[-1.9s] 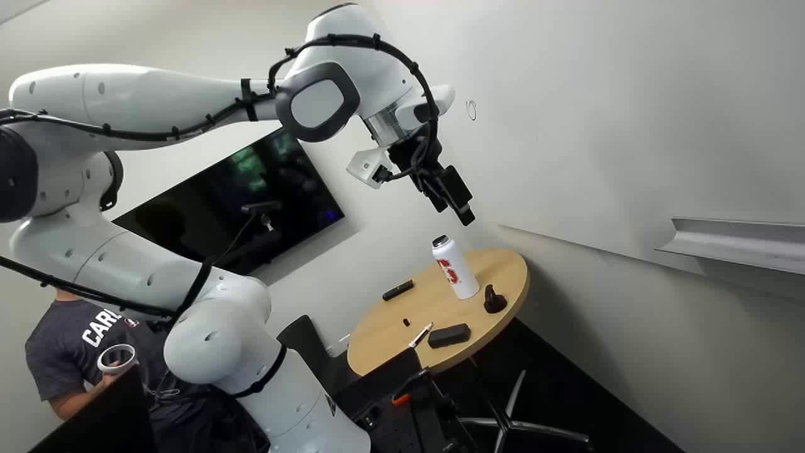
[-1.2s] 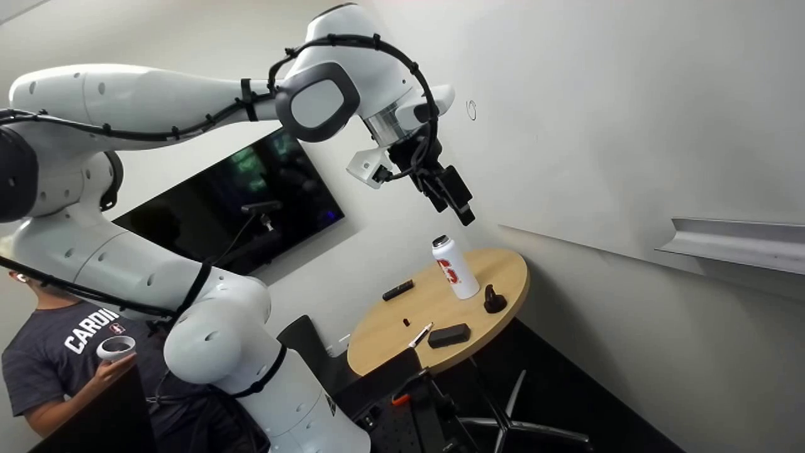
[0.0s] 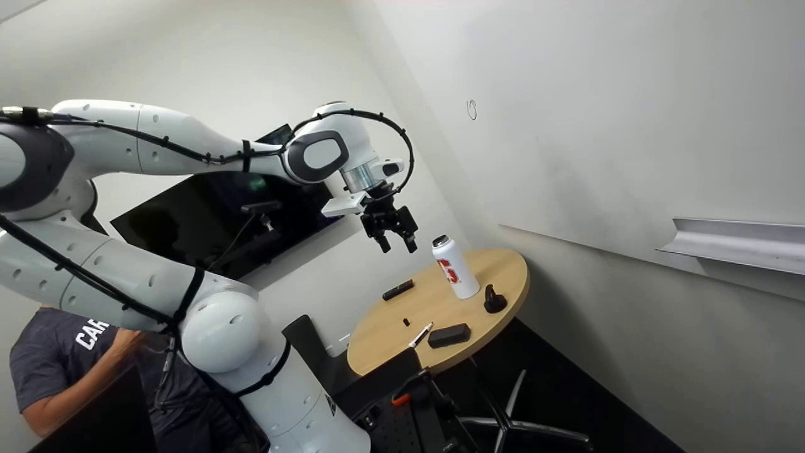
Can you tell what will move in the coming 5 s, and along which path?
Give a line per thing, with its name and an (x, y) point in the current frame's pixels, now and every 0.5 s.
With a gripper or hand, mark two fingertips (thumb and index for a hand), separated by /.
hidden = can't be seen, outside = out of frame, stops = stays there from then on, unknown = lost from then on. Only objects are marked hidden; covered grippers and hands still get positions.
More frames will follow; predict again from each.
white VR controller: hidden (64, 392) (81, 375) (97, 368) (112, 360) (131, 357) (152, 361) (119, 363) (87, 376) (85, 381) (95, 385)
human hand on the left: (136, 331)/(151, 335) (54, 399)/(72, 400) (70, 380)/(88, 379) (85, 373)/(103, 371) (100, 365)/(119, 363) (121, 362)/(137, 362) (144, 366)/(157, 369) (111, 367)/(129, 364) (78, 384)/(96, 379) (74, 391)/(94, 386) (82, 398)/(101, 393)
gripper: (414, 250)/(390, 251) (413, 251)/(389, 251) (408, 253)/(386, 256) (397, 273)/(379, 274) (398, 273)/(380, 274) (398, 285)/(381, 288) (394, 300)/(378, 302) (406, 312)/(387, 312) (408, 316)/(389, 315) (412, 317)/(393, 318) (412, 333)/(393, 332)

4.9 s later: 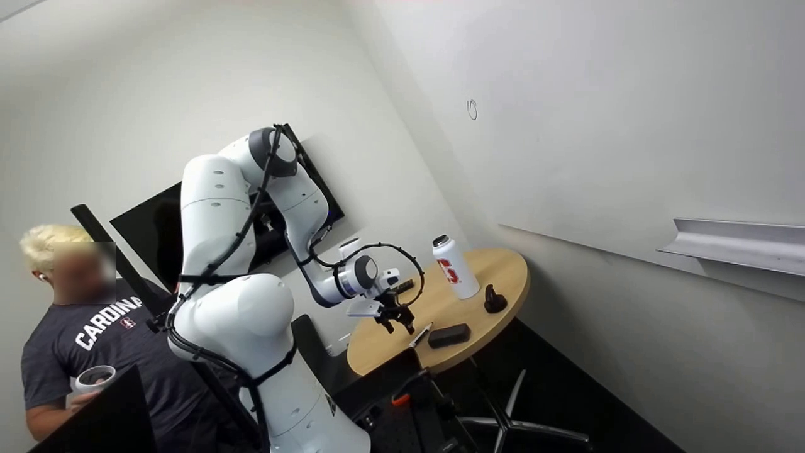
white marker with black tip: (420, 336) (420, 336) (420, 336) (420, 336) (419, 329) (417, 323) (413, 311) (403, 297) (402, 276) (411, 226) (418, 196)
white VR controller: (94, 385) (98, 386) (103, 386) (107, 384) (92, 368) (77, 352) (69, 337) (99, 354) (112, 354) (109, 350) (124, 356)
human hand on the left: (82, 398)/(101, 393) (86, 400)/(102, 396) (91, 400)/(107, 397) (94, 399)/(111, 396) (78, 379)/(96, 377) (62, 359)/(81, 358) (54, 341)/(74, 339) (89, 361)/(109, 357) (101, 363)/(121, 358) (100, 356)/(122, 352) (115, 361)/(135, 359)
gripper: (412, 331)/(393, 331) (414, 338)/(394, 336) (418, 338)/(398, 335) (421, 340)/(401, 337) (418, 342)/(410, 341) (416, 339)/(411, 339) (410, 317)/(406, 317) (395, 293)/(393, 294) (401, 285)/(399, 287) (408, 228)/(407, 230) (410, 209)/(409, 212)

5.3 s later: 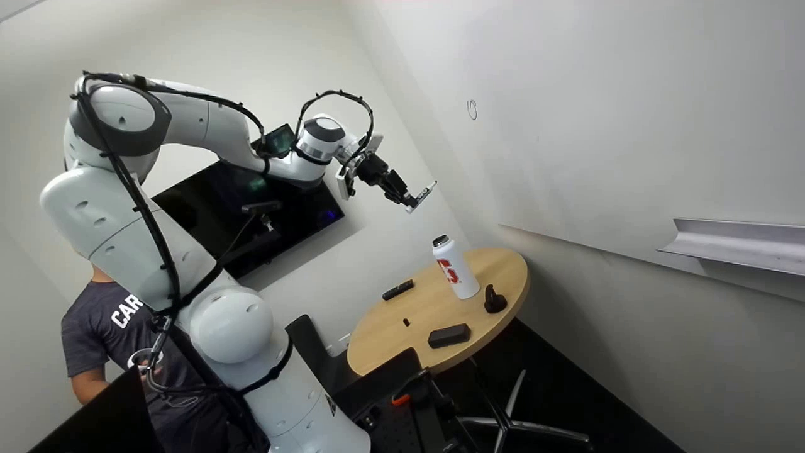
white marker with black tip: (421, 196) (460, 156) (466, 155) (481, 146) (497, 135) (501, 129) (504, 126) (508, 125) (507, 118) (507, 115) (511, 123)
white VR controller: (146, 367) (161, 359) hidden hidden hidden hidden hidden hidden hidden hidden (169, 354)
human hand on the left: (136, 374)/(153, 372) (157, 364)/(176, 362) (160, 355)/(176, 350) (162, 351)/(176, 347) (162, 350)/(176, 347) (164, 349)/(178, 348) (165, 352)/(179, 352) (164, 349)/(177, 348) (163, 347)/(177, 345) (163, 351)/(177, 351) (161, 355)/(177, 358)
gripper: (416, 205)/(415, 208) (456, 164)/(454, 168) (460, 163)/(458, 167) (478, 156)/(476, 160) (492, 146)/(489, 149) (495, 140)/(493, 143) (498, 136)/(495, 140) (501, 137)/(498, 140) (501, 129)/(498, 133) (500, 122)/(497, 126) (504, 135)/(501, 138)

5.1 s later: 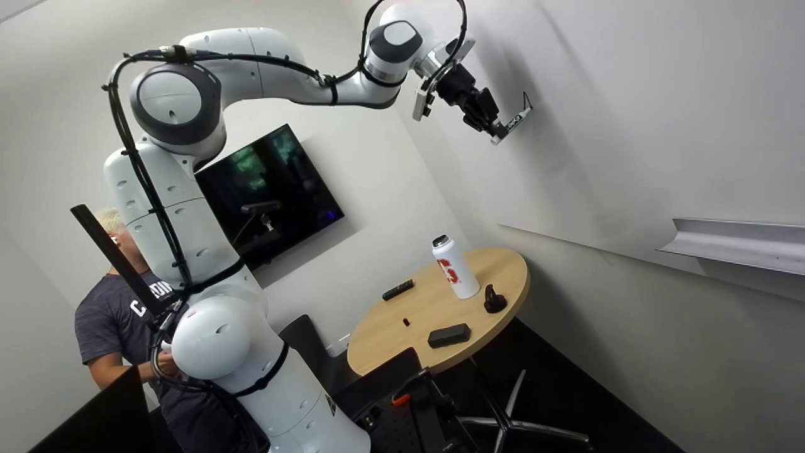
white marker with black tip: (512, 125) (512, 114) (513, 101) (520, 118) (521, 116) (524, 104) (527, 108) (532, 110) (534, 97) (537, 101) (530, 117)
white VR controller: (169, 354) (151, 347) (167, 355) (167, 356) (153, 353) (157, 357) (162, 361) (151, 362) (149, 365) (153, 366) (133, 358)
human hand on the left: (161, 356)/(177, 359) (142, 354)/(160, 354) (159, 364)/(175, 364) (159, 365)/(175, 364) (146, 361)/(166, 357) (149, 368)/(170, 365) (153, 373)/(173, 372) (144, 372)/(165, 369) (142, 376)/(161, 376) (143, 377)/(162, 374) (124, 368)/(144, 364)
gripper: (505, 135)/(502, 138) (505, 126)/(502, 129) (506, 114)/(503, 117) (511, 130)/(508, 133) (513, 128)/(510, 131) (515, 113)/(512, 116) (519, 123)/(516, 125) (521, 127)/(518, 129) (524, 108)/(522, 111) (528, 117)/(526, 120) (525, 125)/(522, 127)

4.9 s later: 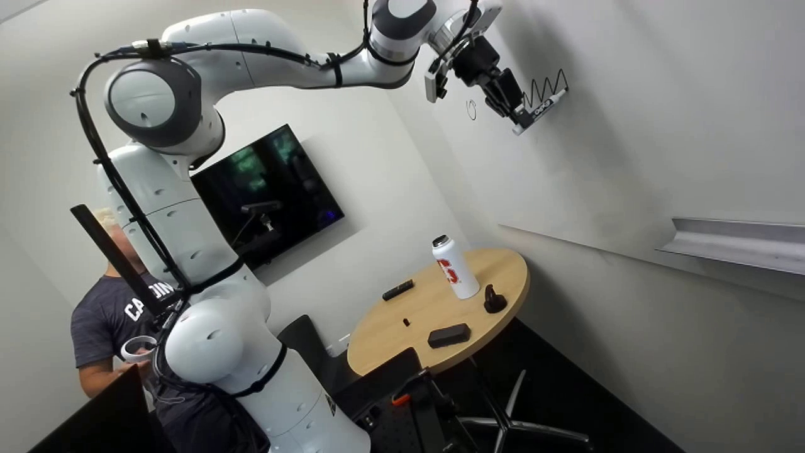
white marker with black tip: (541, 111) (499, 136) (458, 161) (429, 180) (398, 219) (389, 247) (389, 260) (392, 276) (398, 294) (405, 313) (408, 319)
white VR controller: (140, 356) (116, 364) (93, 371) (103, 362) (107, 357) (89, 357) (122, 367) (142, 376) (151, 385) (160, 393) (160, 391)
human hand on the left: (131, 366)/(151, 361) (105, 373)/(125, 371) (80, 380)/(99, 380) (92, 369)/(113, 367) (102, 364)/(123, 357) (79, 364)/(98, 359) (112, 377)/(130, 374) (132, 386)/(150, 385) (141, 393)/(159, 392) (150, 400)/(168, 400) (150, 398)/(167, 398)
gripper: (530, 124)/(527, 127) (482, 135)/(479, 137) (429, 182)/(425, 184) (425, 187)/(421, 190) (397, 225)/(393, 227) (392, 252)/(387, 254) (393, 256)/(388, 258) (388, 284)/(383, 286) (402, 304)/(397, 305) (409, 317)/(404, 318) (411, 322)/(406, 323)

